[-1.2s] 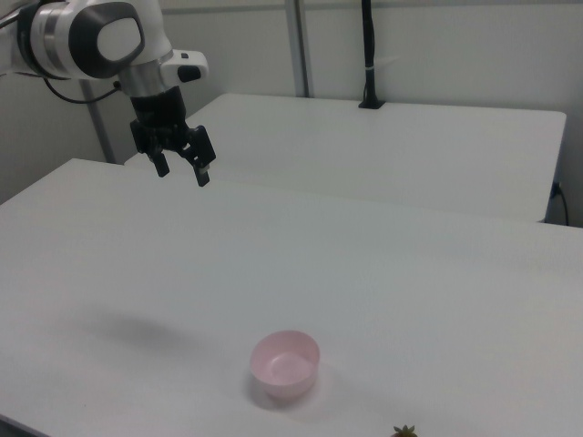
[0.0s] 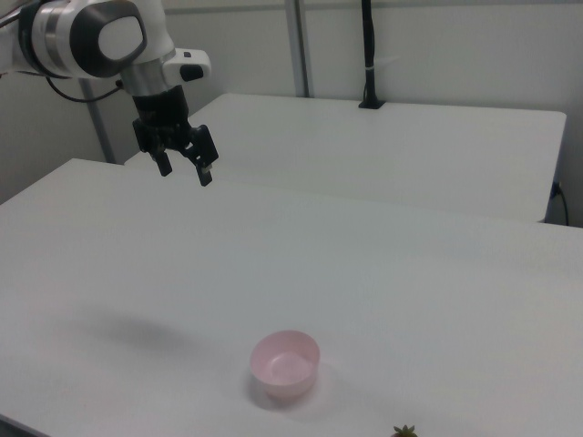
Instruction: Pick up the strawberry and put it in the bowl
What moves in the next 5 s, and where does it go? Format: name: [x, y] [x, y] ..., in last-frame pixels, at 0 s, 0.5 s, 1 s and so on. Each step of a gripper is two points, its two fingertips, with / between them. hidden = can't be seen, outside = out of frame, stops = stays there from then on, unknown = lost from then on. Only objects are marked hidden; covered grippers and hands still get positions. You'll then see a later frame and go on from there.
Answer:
red strawberry: [404, 434] [404, 434] [404, 434] [404, 434] [404, 434] hidden hidden hidden [373, 432] [372, 433] [369, 433]
gripper: [207, 183]/[170, 174] [212, 182]/[176, 173] [244, 200]/[197, 196] [340, 281]/[289, 264] [420, 435]/[360, 410] outside outside outside/[375, 434] outside/[365, 428] outside/[354, 430] outside

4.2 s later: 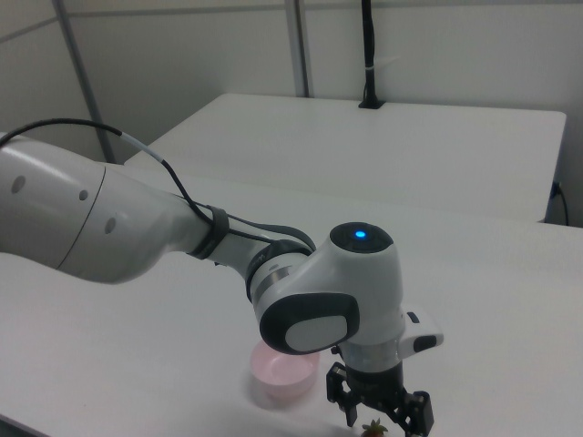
red strawberry: [373, 432] [370, 433] [367, 433] [363, 432] [330, 375] [301, 330] [289, 341] [277, 353] [269, 361] stops
gripper: outside/[357, 424] outside/[355, 435] outside outside [364, 433]/[342, 425] [306, 328]/[288, 320] [290, 341]/[272, 334] [293, 352]/[275, 345] [309, 345]/[264, 327] [285, 248]/[246, 230] [225, 188]/[189, 173]

